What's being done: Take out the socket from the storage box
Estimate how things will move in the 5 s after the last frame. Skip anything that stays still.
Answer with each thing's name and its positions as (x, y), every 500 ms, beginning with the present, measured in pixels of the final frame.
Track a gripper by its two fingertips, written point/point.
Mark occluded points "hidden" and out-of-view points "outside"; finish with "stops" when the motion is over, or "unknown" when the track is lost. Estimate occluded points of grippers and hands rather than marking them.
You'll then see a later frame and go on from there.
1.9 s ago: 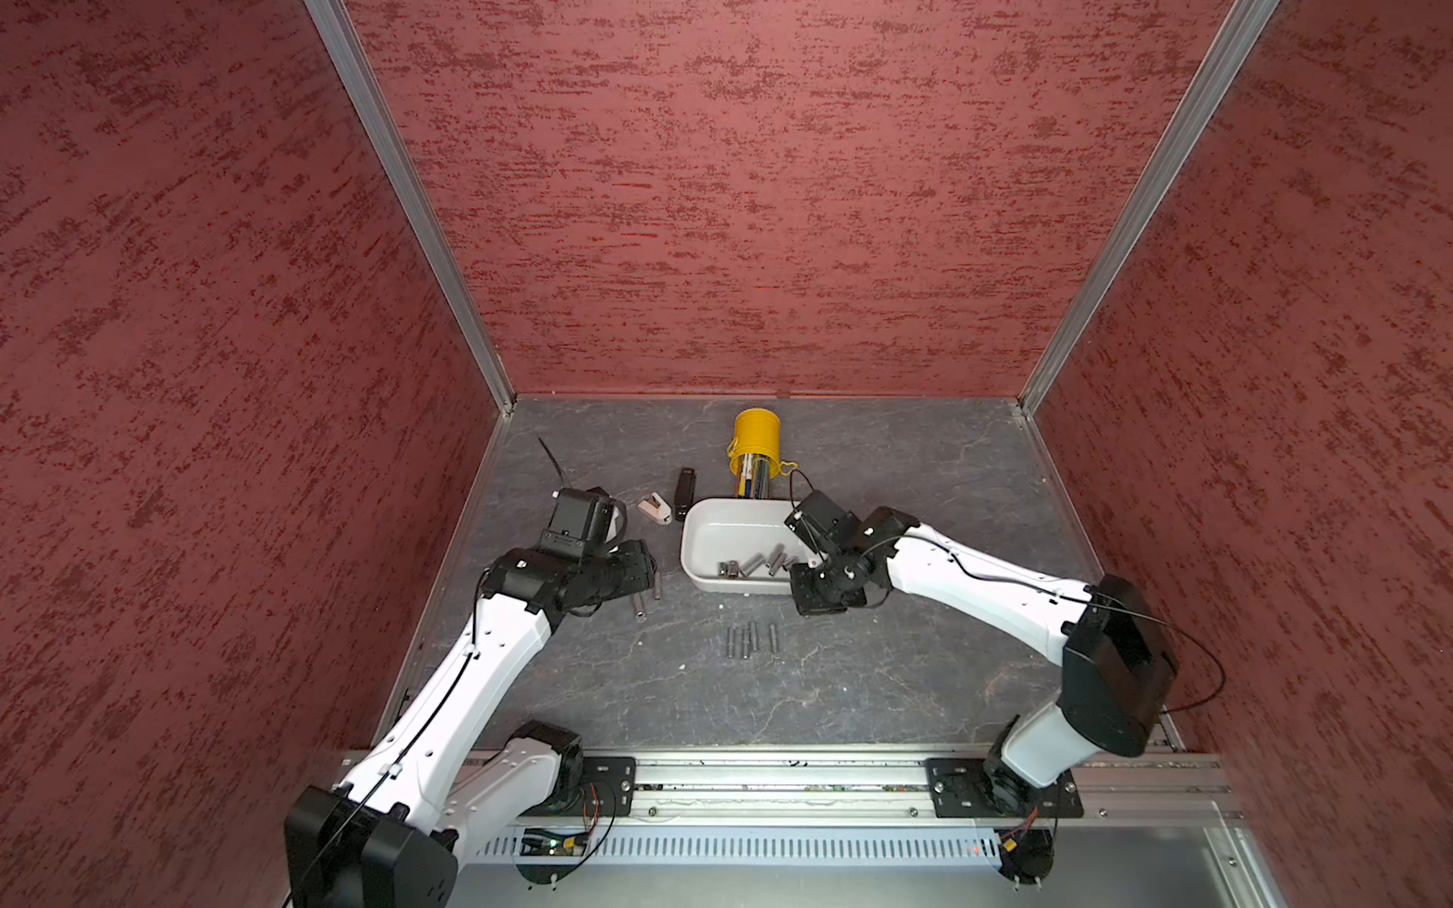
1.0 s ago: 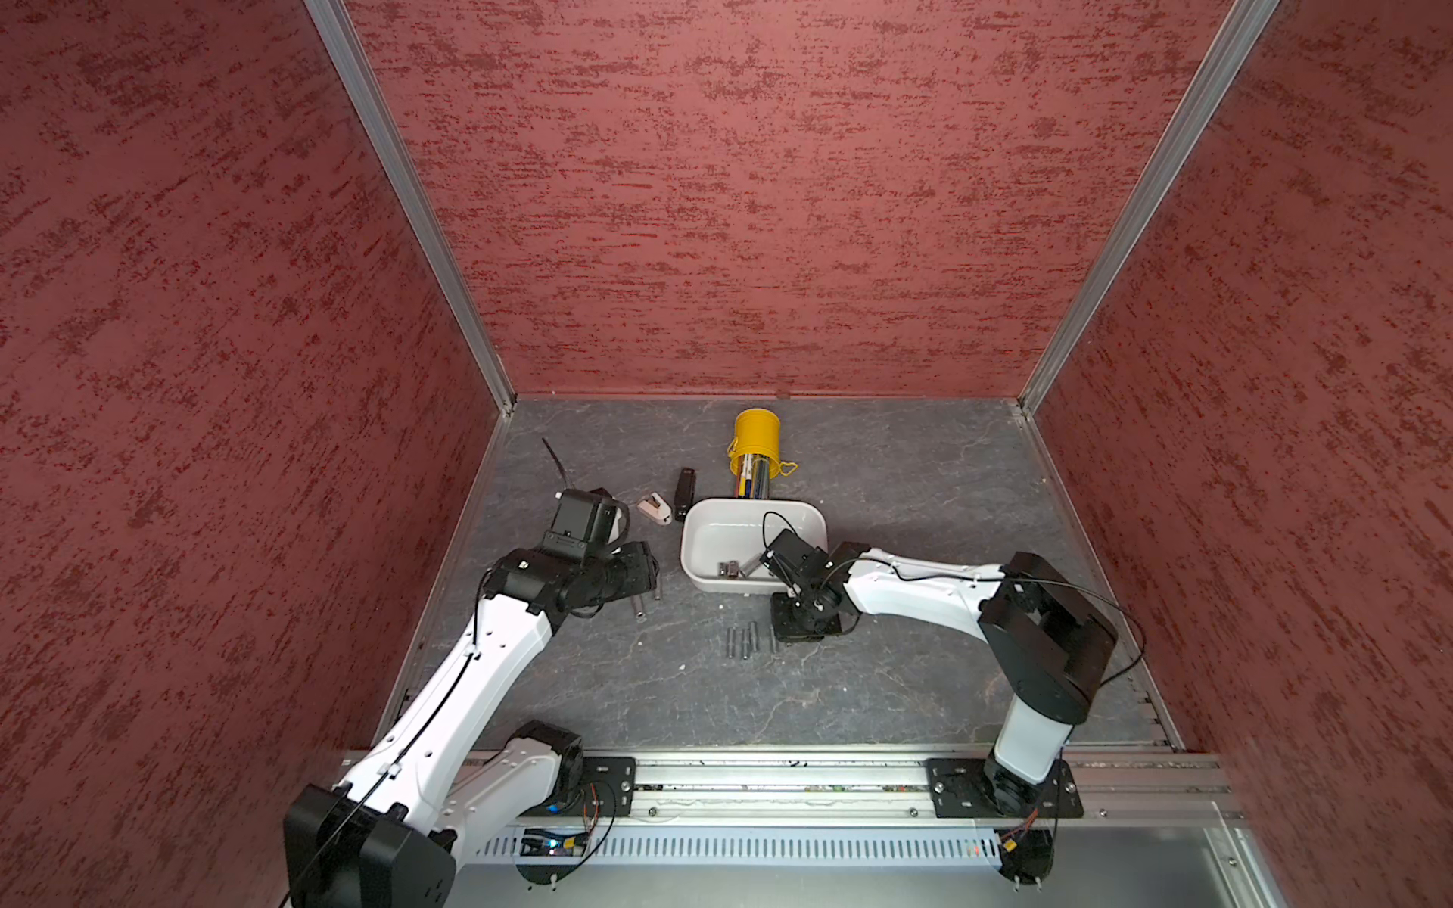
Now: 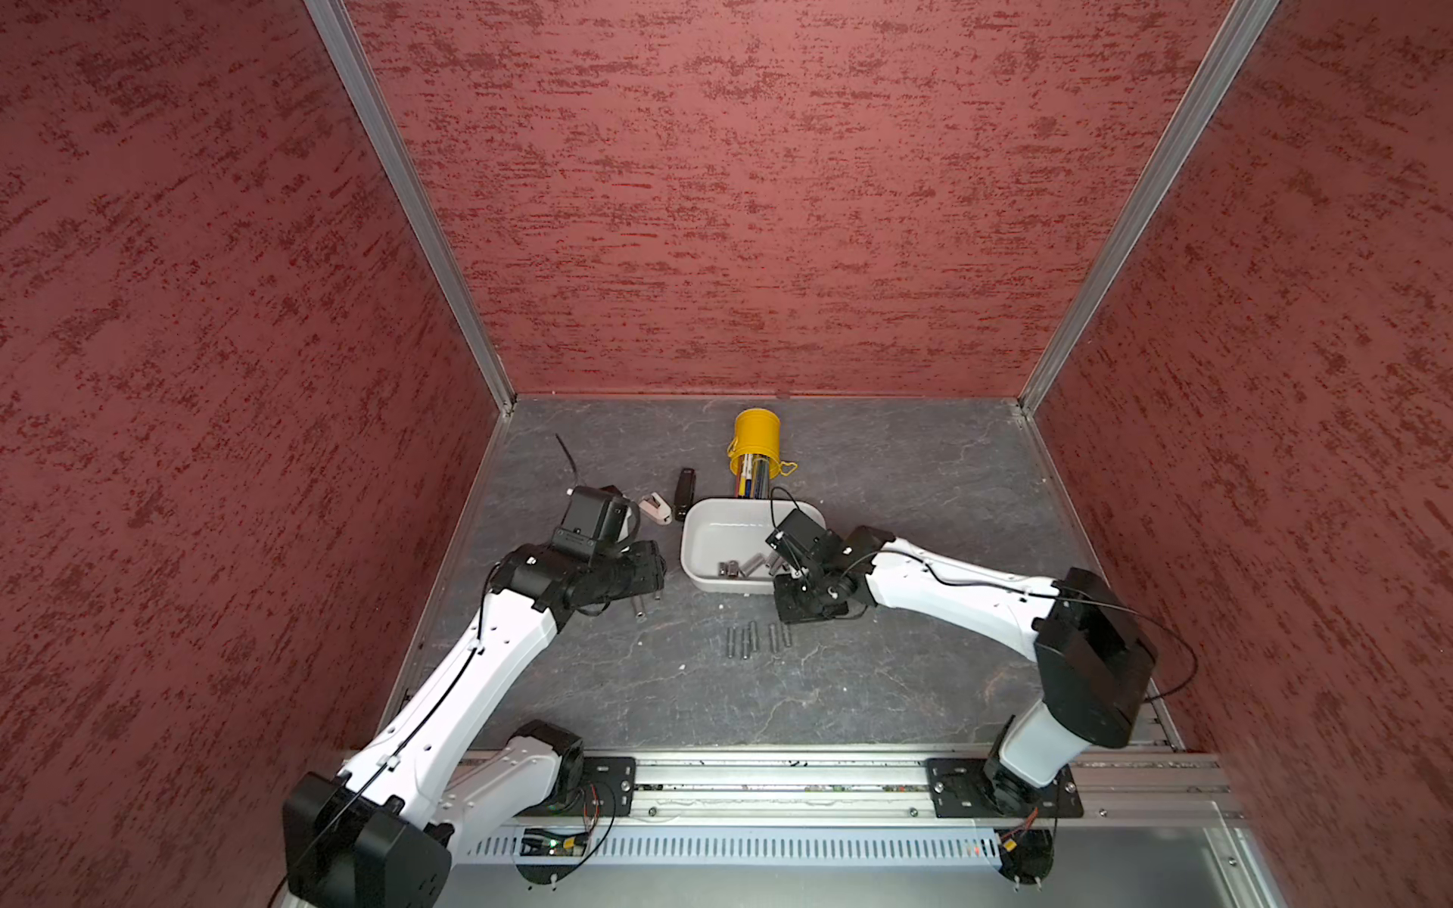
robot's left gripper: (632, 575)/(666, 567) (744, 545)/(778, 547) (773, 543)/(800, 548) (772, 552)/(794, 557) (774, 541)/(792, 544) (765, 540)/(784, 542) (770, 535)/(777, 536) (767, 532)/(774, 533) (707, 537)/(715, 536) (626, 609)/(633, 605) (617, 623)/(627, 619)
robot's right gripper: (780, 613)/(797, 611) (852, 554)/(870, 557) (863, 558)/(881, 561) (861, 562)/(879, 565) (860, 565)/(877, 568) (859, 566)/(876, 569) (856, 565)/(873, 568) (855, 565)/(872, 568) (853, 563)/(869, 567) (841, 547)/(857, 550) (836, 551)/(852, 554)

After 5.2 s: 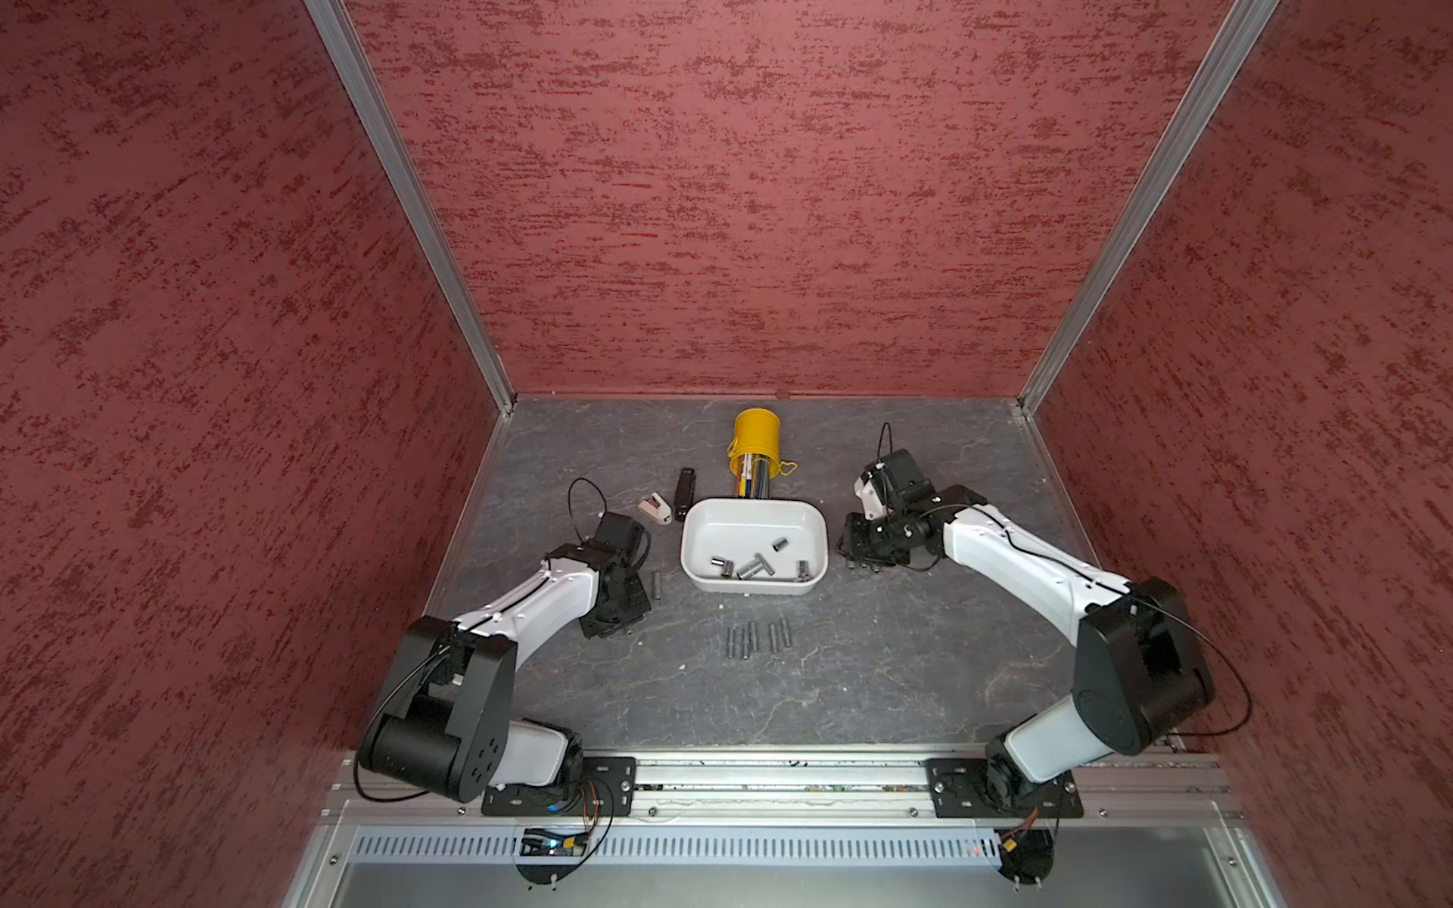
robot's left gripper: (617, 622)/(630, 616) (614, 617)/(634, 608) (613, 586)/(636, 574) (616, 585)/(642, 574) stops
robot's right gripper: (835, 551)/(851, 554) (816, 535)/(834, 537) (769, 534)/(793, 530) (772, 548)/(797, 540) (773, 555)/(793, 547) (777, 550)/(788, 546) (804, 525)/(816, 521) (892, 567)/(905, 568) stops

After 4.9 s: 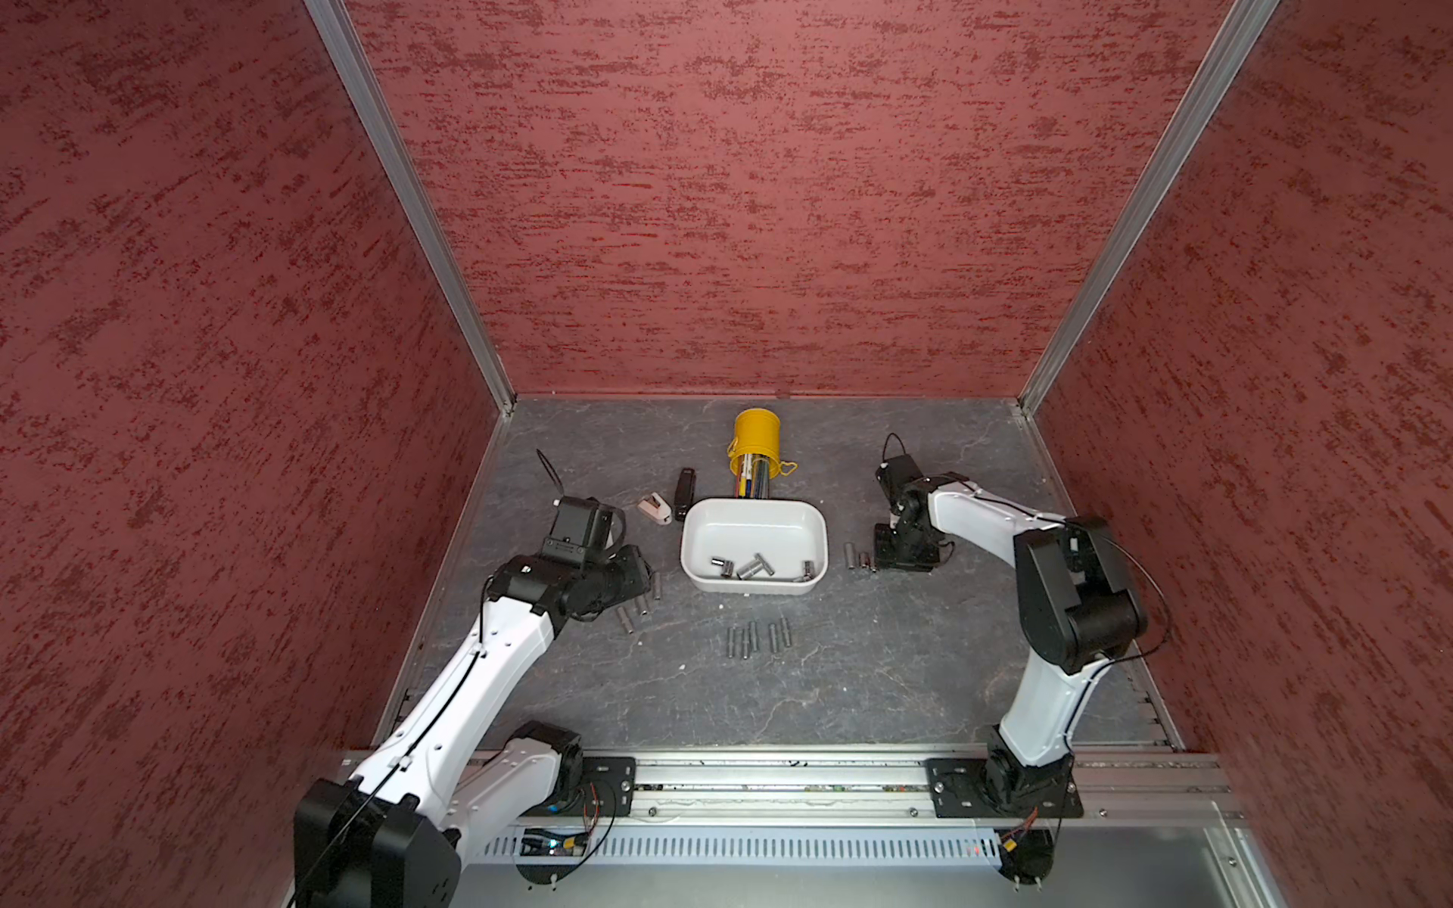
short metal socket: (808, 570) (808, 570) (808, 570) hidden hidden (801, 554) (799, 554) (799, 554) (797, 554) (799, 547) (787, 537)
long metal socket: (763, 563) (763, 563) (763, 563) (763, 563) hidden (761, 560) (761, 558) (760, 558) (758, 558) (749, 561) (714, 544)
robot's left gripper: (624, 583)/(650, 572) (671, 550)/(698, 545) (788, 550)/(816, 555) (782, 571)/(809, 578) (777, 568)/(793, 572) (768, 551)/(770, 551) (754, 533)/(761, 533) (695, 532)/(712, 531) (653, 550)/(671, 547) (639, 560)/(658, 557) (633, 568)/(653, 565)
robot's right gripper: (882, 566)/(906, 568) (885, 546)/(910, 549) (884, 545)/(911, 549) (882, 545)/(908, 550) (879, 546)/(906, 550) (877, 546)/(904, 551) (852, 543)/(881, 545) (803, 531)/(825, 531) (813, 541)/(815, 541) (816, 546)/(818, 546) (818, 554)/(821, 554)

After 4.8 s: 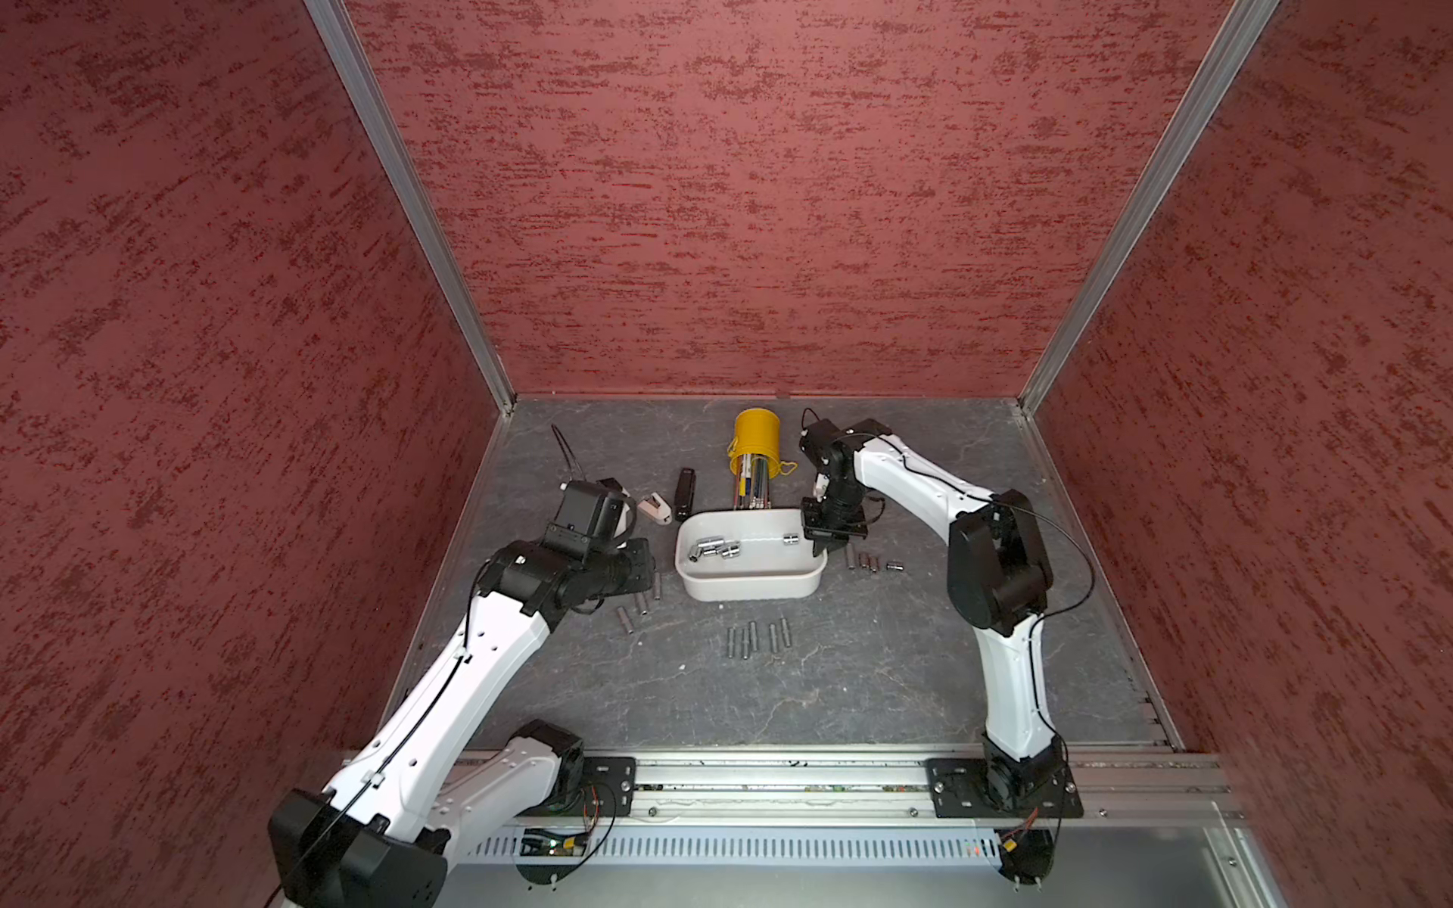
robot's left gripper: (633, 567)/(653, 564) (633, 568)/(654, 566) (633, 570)/(655, 567) (639, 574)/(662, 571) (689, 558)/(718, 557) (737, 535)/(759, 538) (737, 535)/(758, 538) (740, 539)/(754, 542) (739, 531)/(752, 534) (638, 578)/(652, 575) (598, 638)/(612, 630)
robot's right gripper: (818, 553)/(821, 553) (817, 550)/(819, 551) (811, 541)/(814, 542) (809, 545)/(818, 545) (812, 525)/(833, 527) (828, 546)/(850, 548) stops

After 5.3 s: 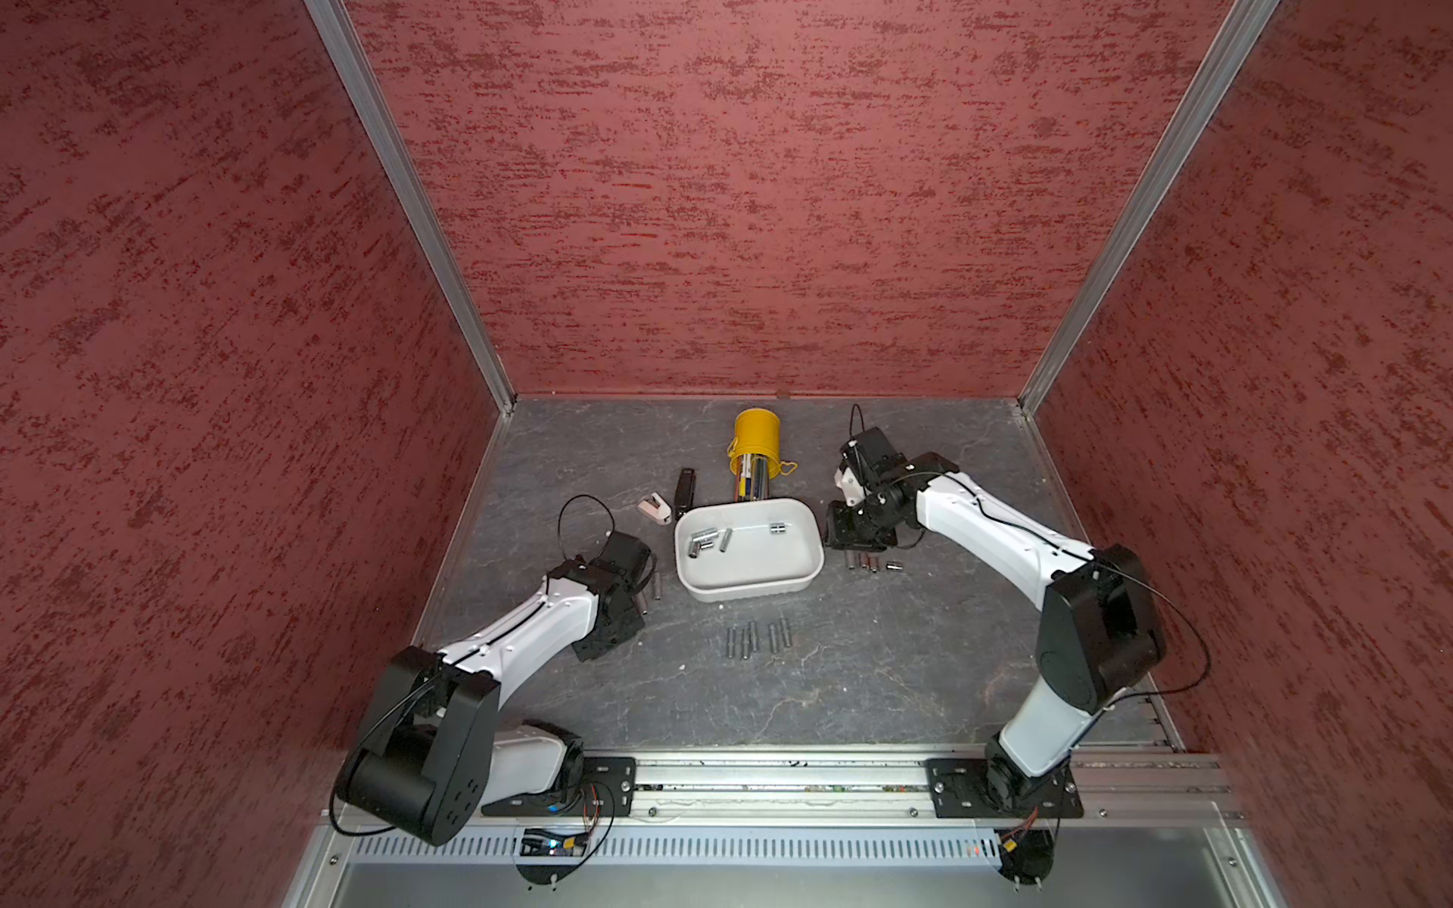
short metal socket: (776, 529) (776, 529) (776, 529) (776, 529) hidden hidden hidden hidden hidden hidden (915, 572)
robot's left gripper: (599, 642)/(615, 633) (598, 639)/(618, 628) (592, 626)/(615, 612) (594, 589)/(621, 575) (587, 584)/(617, 570) (586, 586)/(616, 572) (593, 585)/(624, 572) (612, 584)/(642, 572) stops
robot's right gripper: (825, 544)/(846, 545) (824, 544)/(846, 545) (812, 525)/(836, 526) (759, 521)/(785, 518) (764, 526)/(790, 525) (771, 526)/(784, 525) (778, 505)/(792, 504) (897, 529)/(912, 532) (911, 568)/(925, 572) stops

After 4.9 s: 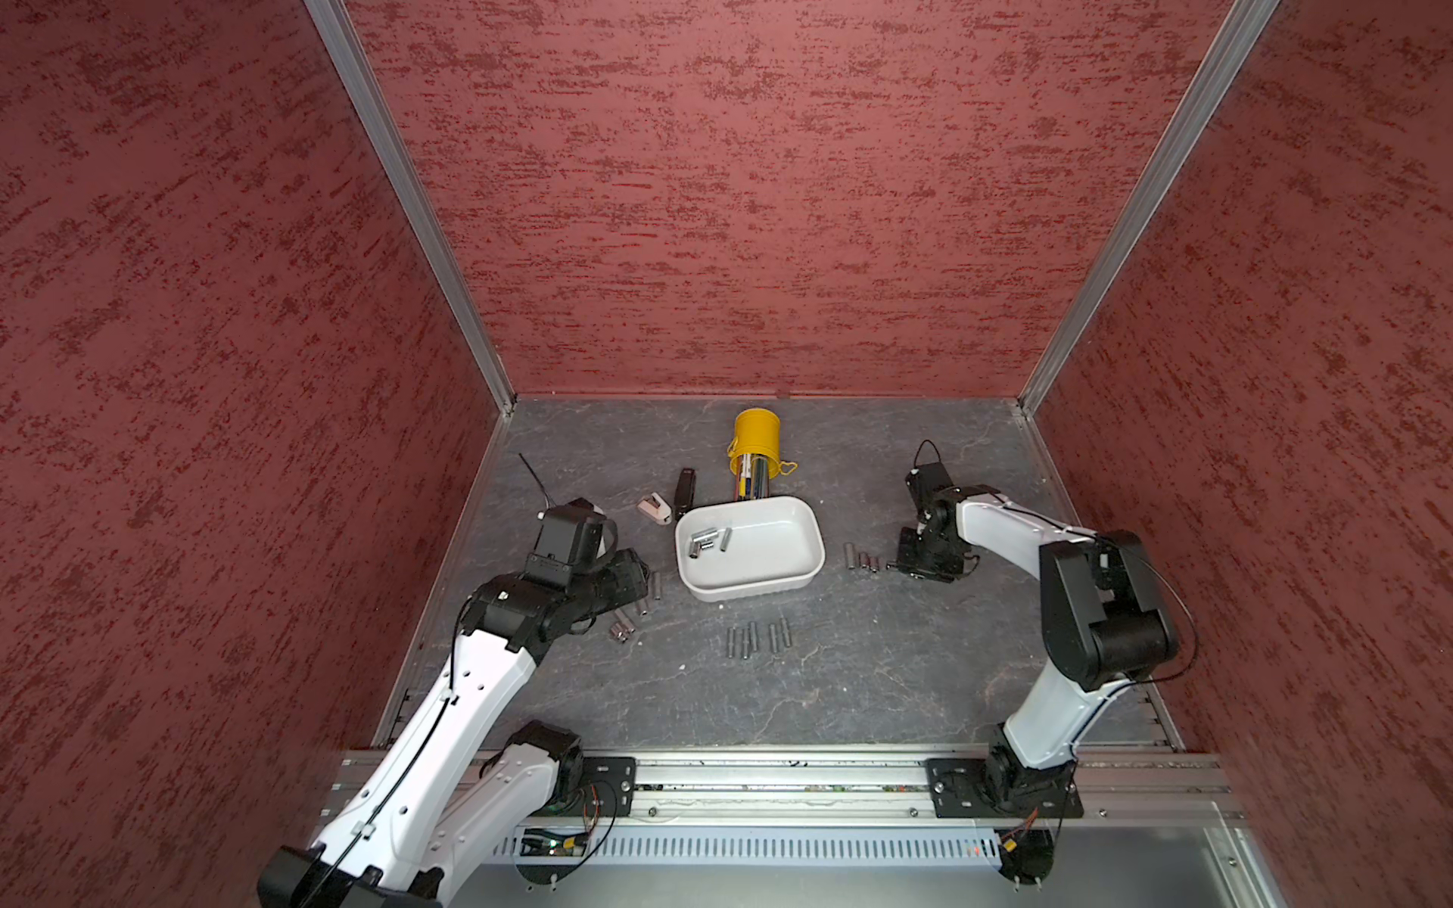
long metal socket: (726, 538) (726, 538) (726, 538) (726, 538) (726, 538) hidden hidden hidden hidden hidden (711, 647)
robot's left gripper: (618, 582)/(648, 571) (662, 552)/(691, 546) (723, 531)/(741, 531) (720, 541)/(734, 543) (725, 540)/(733, 540) (728, 530)/(734, 531) (694, 620)/(701, 620) (703, 654)/(709, 653) (711, 641)/(721, 641) (704, 641)/(722, 640) (685, 607)/(706, 604)
robot's right gripper: (905, 570)/(928, 576) (912, 548)/(937, 554) (911, 542)/(936, 549) (905, 544)/(930, 551) (903, 548)/(928, 555) (902, 548)/(927, 555) (901, 547)/(926, 554) (901, 545)/(926, 552) stops

